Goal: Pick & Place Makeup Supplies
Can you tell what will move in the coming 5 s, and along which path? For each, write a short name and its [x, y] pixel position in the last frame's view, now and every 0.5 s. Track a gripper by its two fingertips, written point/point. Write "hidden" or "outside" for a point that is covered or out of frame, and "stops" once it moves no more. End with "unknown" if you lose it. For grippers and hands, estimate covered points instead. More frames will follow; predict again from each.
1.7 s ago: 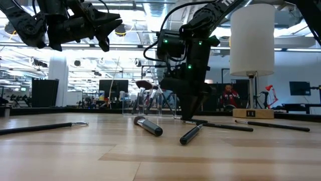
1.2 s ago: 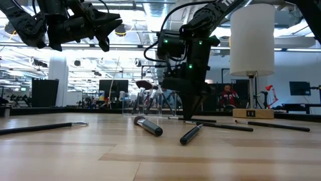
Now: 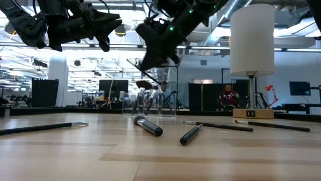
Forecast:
thin black makeup brush: [145, 73] [154, 78] [162, 82] [167, 91] [168, 97] stops
robot's right gripper: [140, 70]/[141, 70] [150, 66]/[151, 66] [162, 73]/[162, 73] [165, 84]/[165, 84] [167, 91]/[168, 91] [168, 92]/[169, 93] [168, 92]/[170, 93] [170, 81]/[172, 81] [218, 101]/[221, 102] [246, 111]/[248, 111] [254, 125]/[256, 124]

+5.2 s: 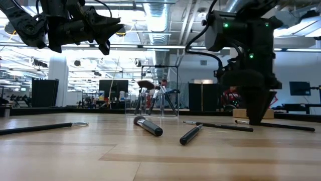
thin black makeup brush: [275, 125] [275, 125] [266, 123] [263, 123] stops
robot's right gripper: [255, 125]/[257, 124] [259, 125]/[259, 125] [252, 121]/[252, 121] [240, 114]/[240, 114] [254, 116]/[255, 116] [252, 117]/[253, 116] [259, 112]/[261, 111] [254, 114]/[256, 113] [254, 123]/[256, 123] [257, 127]/[257, 127] [254, 123]/[255, 123]

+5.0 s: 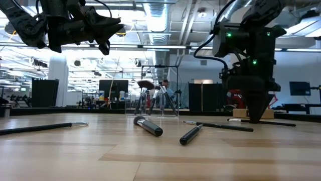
thin black makeup brush: [262, 123] [233, 92] [187, 78] [169, 77] [169, 83] [170, 88] [170, 97] stops
robot's left gripper: [122, 26]/[121, 22] [122, 26]/[121, 22] [122, 26]/[121, 22] [122, 26]/[121, 22] [122, 26]/[121, 22] [123, 26]/[121, 22] [123, 26]/[121, 22] [123, 26]/[121, 22] [123, 26]/[121, 23] [123, 30]/[121, 26] [129, 46]/[129, 42]
robot's right gripper: [254, 123]/[255, 123] [218, 89]/[218, 89] [169, 59]/[169, 59] [166, 77]/[167, 77] [167, 79]/[168, 79] [168, 83]/[168, 83] [167, 93]/[168, 93] [167, 93]/[168, 93] [165, 76]/[167, 77] [188, 83]/[190, 83] [196, 81]/[197, 82]

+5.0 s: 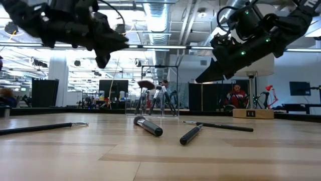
thick round powder brush: [148, 126] [148, 126] [148, 126] [148, 126] [148, 126] [148, 126] [148, 126] [148, 126] [147, 126] [145, 126] [140, 125]
robot's left gripper: [129, 46]/[129, 42] [125, 64]/[128, 60] [133, 82]/[137, 77] [149, 88]/[155, 83] [135, 92]/[143, 88] [143, 98]/[151, 95] [131, 96]/[153, 91] [131, 110]/[150, 105] [130, 118]/[148, 114] [137, 132]/[155, 127] [129, 129]/[138, 128]
robot's right gripper: [196, 81]/[197, 82] [198, 85]/[198, 85] [204, 94]/[205, 94] [207, 98]/[207, 98] [218, 109]/[218, 109] [203, 88]/[203, 88] [210, 98]/[209, 98] [218, 107]/[218, 107] stops

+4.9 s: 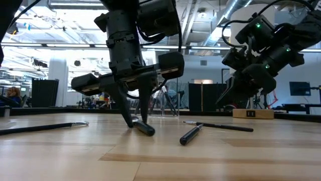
thick round powder brush: [142, 126] [128, 124] [142, 94] [146, 89] [151, 85] [151, 88] [149, 93] [148, 98] stops
robot's left gripper: [129, 130]/[140, 127] [128, 128]/[134, 127] [145, 92]/[149, 90] [148, 59]/[151, 59] [152, 75]/[155, 75] [155, 82]/[158, 82] [146, 94]/[150, 94] [148, 95]/[153, 95] [149, 63]/[158, 59] [155, 52]/[163, 45] [80, 89]/[91, 85]

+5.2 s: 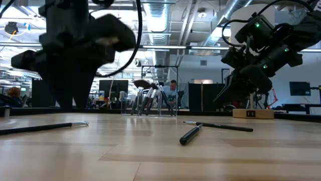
long black brush with pale tip: [41, 128] [41, 128] [41, 128] [40, 126] [39, 126] [66, 105] [114, 73] [157, 53] [175, 28] [179, 17] [180, 15]
robot's left gripper: [69, 112]/[80, 110] [60, 118]/[71, 118] [62, 122]/[72, 122] [65, 124]/[73, 124] [60, 127]/[63, 128] [67, 121]/[67, 121] [130, 62]/[130, 62] [165, 41]/[166, 41] [176, 16]/[176, 16] [179, 7]/[180, 6] outside
robot's right gripper: [215, 104]/[214, 103] [215, 104]/[214, 103] [215, 104]/[214, 103] [215, 104]/[214, 103] [215, 104]/[214, 103] [215, 104]/[214, 103] [214, 103]/[213, 103] [203, 70]/[202, 72] [199, 17]/[194, 24] [191, 9]/[185, 17] [189, 8]/[185, 16]

